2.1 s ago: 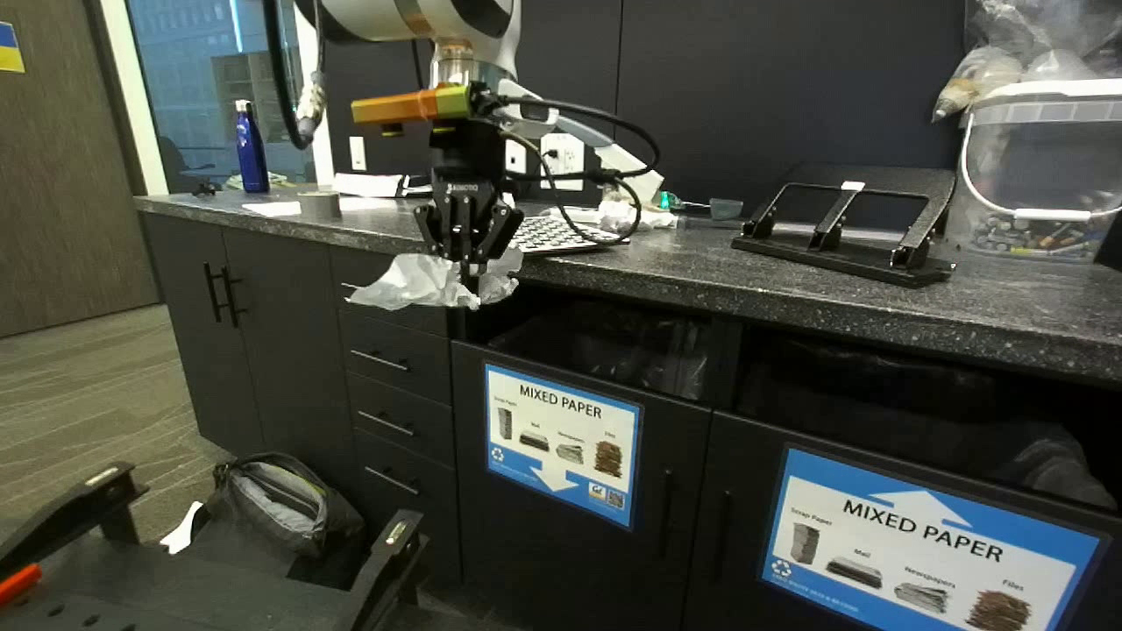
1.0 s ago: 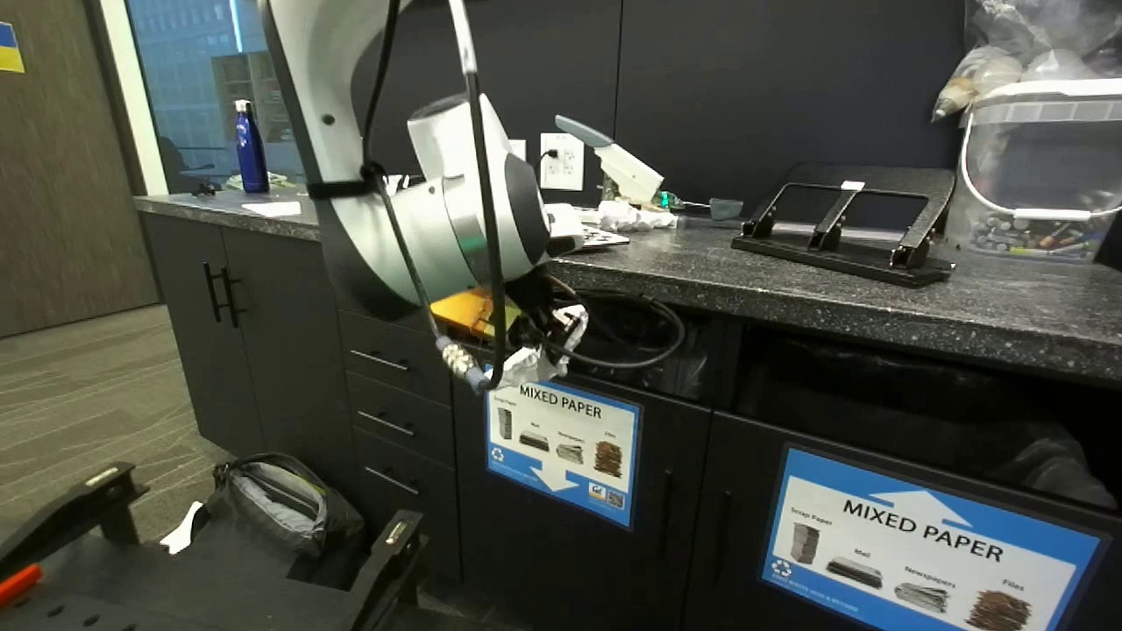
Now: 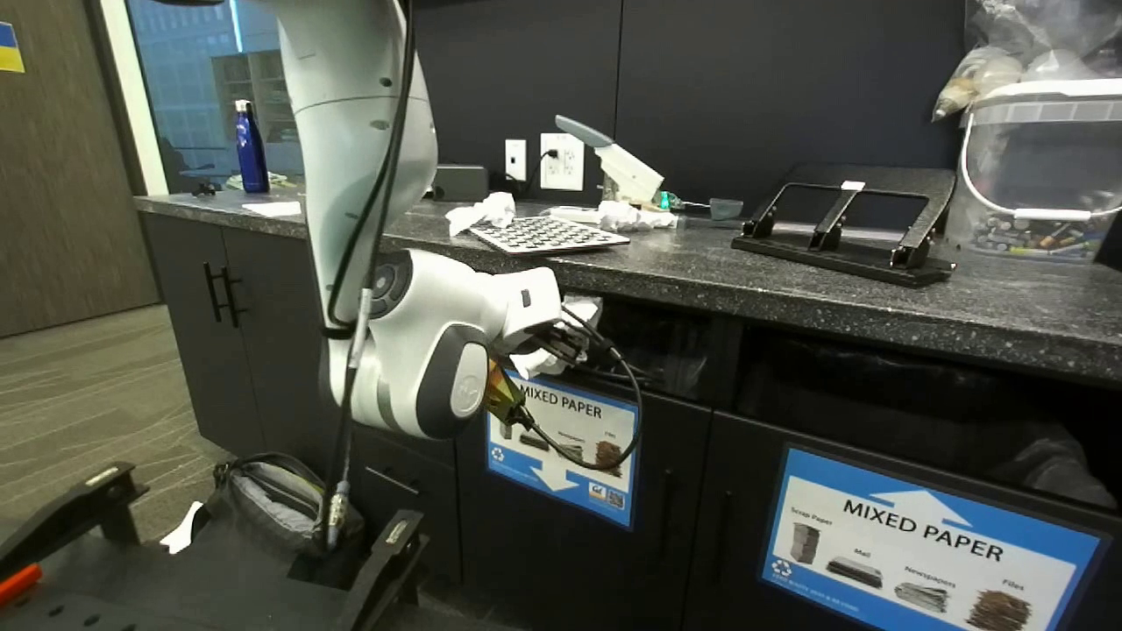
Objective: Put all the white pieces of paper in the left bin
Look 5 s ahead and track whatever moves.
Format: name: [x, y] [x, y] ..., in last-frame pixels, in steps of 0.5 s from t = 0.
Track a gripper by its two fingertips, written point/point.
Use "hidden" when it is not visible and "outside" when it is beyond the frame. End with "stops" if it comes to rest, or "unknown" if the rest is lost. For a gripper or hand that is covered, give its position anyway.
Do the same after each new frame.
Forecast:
gripper: [573, 343]/[565, 338] [582, 333]/[574, 328] [591, 349]/[562, 334] [565, 330]/[523, 311] [521, 343]/[473, 326] [519, 325]/[464, 309] [560, 220]/[506, 213] [563, 122]/[516, 112] [609, 172]/[568, 160] [644, 214]/[605, 201] [644, 211]/[606, 198]

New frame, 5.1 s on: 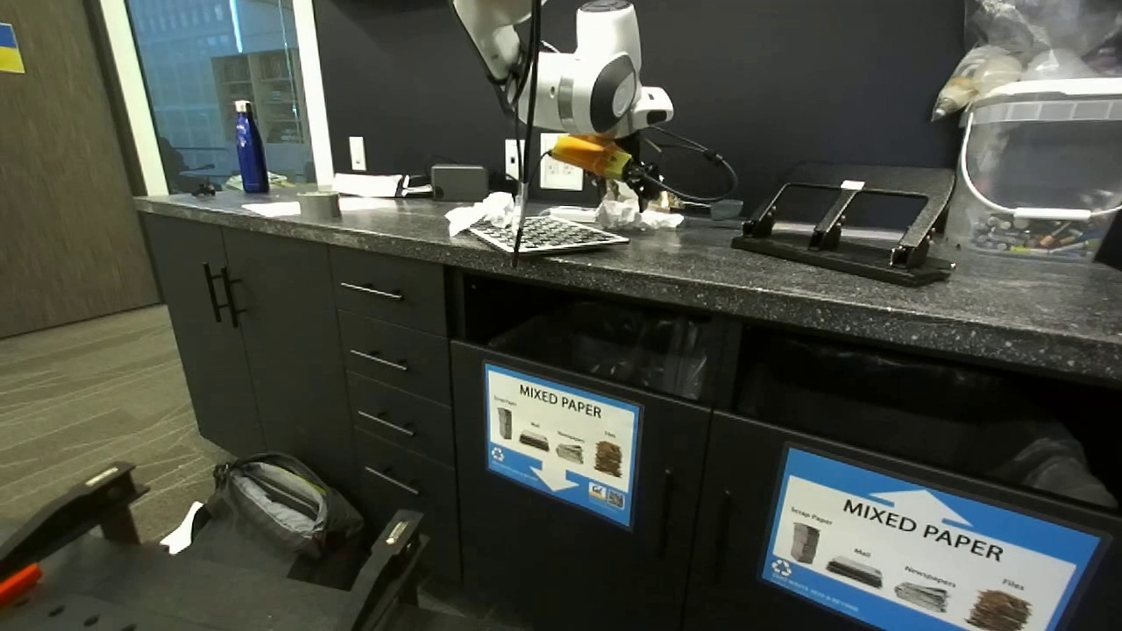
crumpled white paper: [633, 212] [634, 212] [643, 212] [668, 216] stops
gripper: [643, 209]/[605, 196] [636, 218]/[598, 205] [631, 229]/[606, 221] [625, 227]/[621, 226] [626, 227]/[620, 225] [632, 217]/[604, 212] [652, 181]/[611, 180] [682, 210]/[640, 208] [688, 212]/[644, 207] [684, 209]/[648, 205] [679, 214]/[668, 212]

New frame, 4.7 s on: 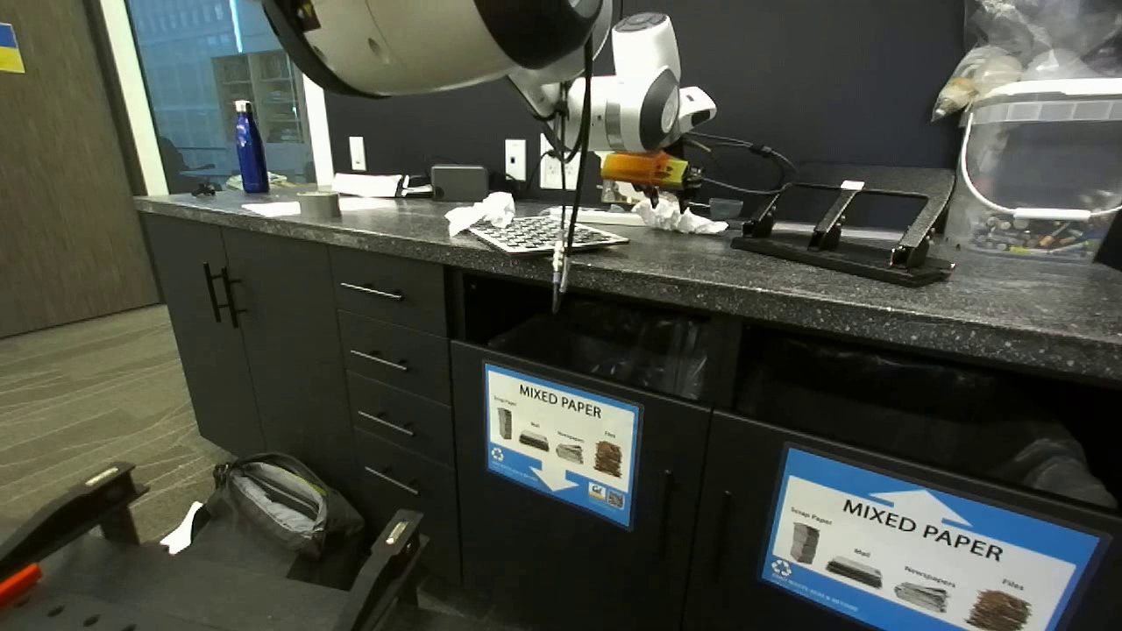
crumpled white paper: [673, 216] [676, 217] [677, 215] [661, 202] [624, 177] [565, 135] [507, 92] [458, 71] [376, 121] [288, 293] [299, 447]
gripper: [684, 209]/[656, 205] [676, 216]/[672, 216] [678, 221]/[673, 220] [664, 191]/[660, 191] [618, 172]/[615, 173] [563, 123]/[559, 125] [509, 84]/[504, 88] [465, 63]/[459, 68] [382, 100]/[373, 102] [288, 282]/[280, 280] [304, 436]/[297, 434]

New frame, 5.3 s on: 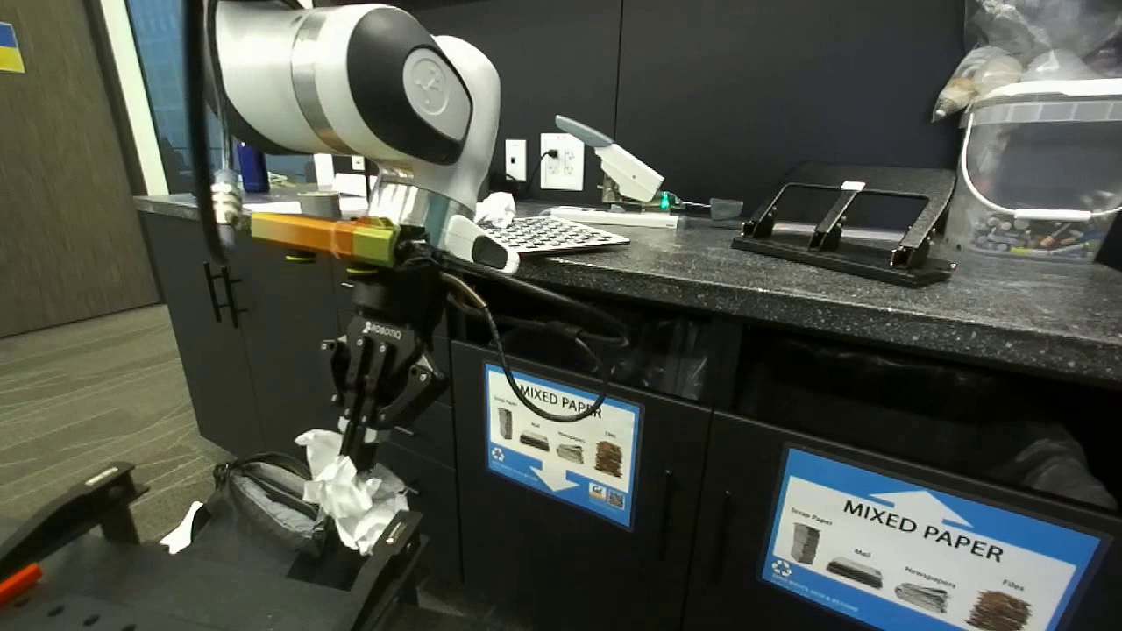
crumpled white paper: [352, 493] [418, 455] [423, 420] [423, 385] [423, 351] [503, 343] [584, 336] [615, 367] [588, 368] [578, 346] [590, 352]
gripper: [361, 466]/[355, 464] [423, 429]/[416, 427] [408, 362]/[402, 359] [432, 326]/[427, 322] [430, 334]/[424, 329] [476, 308]/[472, 304] [582, 315]/[577, 312] [612, 351]/[606, 348] [583, 347]/[580, 342] [575, 318]/[574, 313] [615, 322]/[615, 317]

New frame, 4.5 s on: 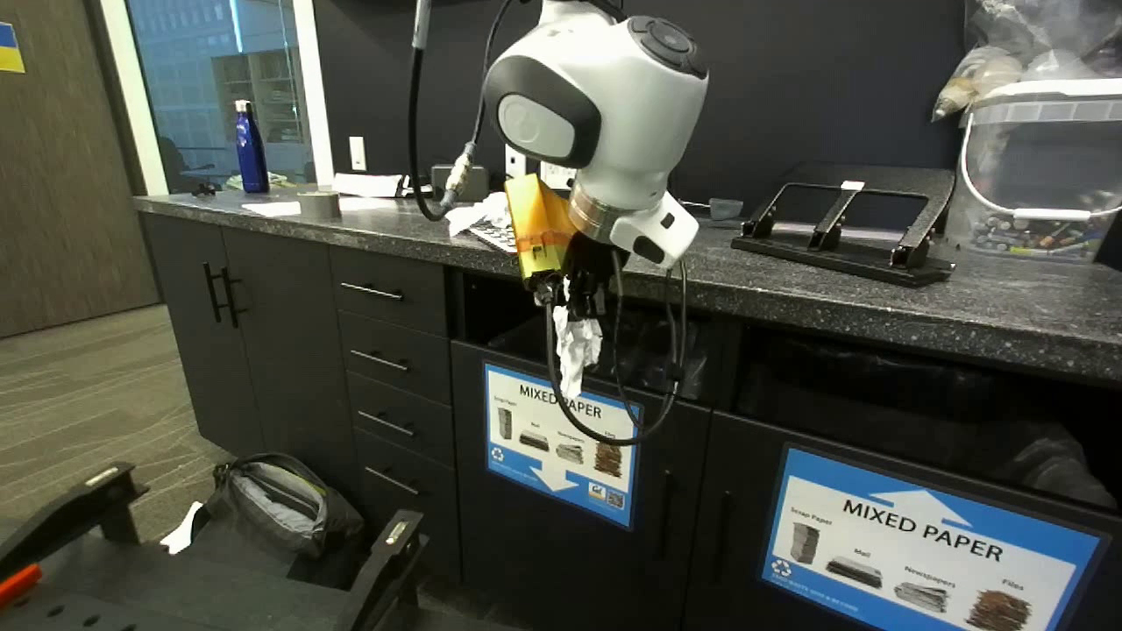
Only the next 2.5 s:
crumpled white paper: [577, 345] [589, 352] [602, 358] [611, 362] [610, 365] [606, 371]
gripper: [573, 319]/[572, 314] [613, 319]/[613, 314] [600, 362]/[600, 357] [614, 355]/[615, 351] [607, 366]/[609, 346] [601, 376]/[597, 340]

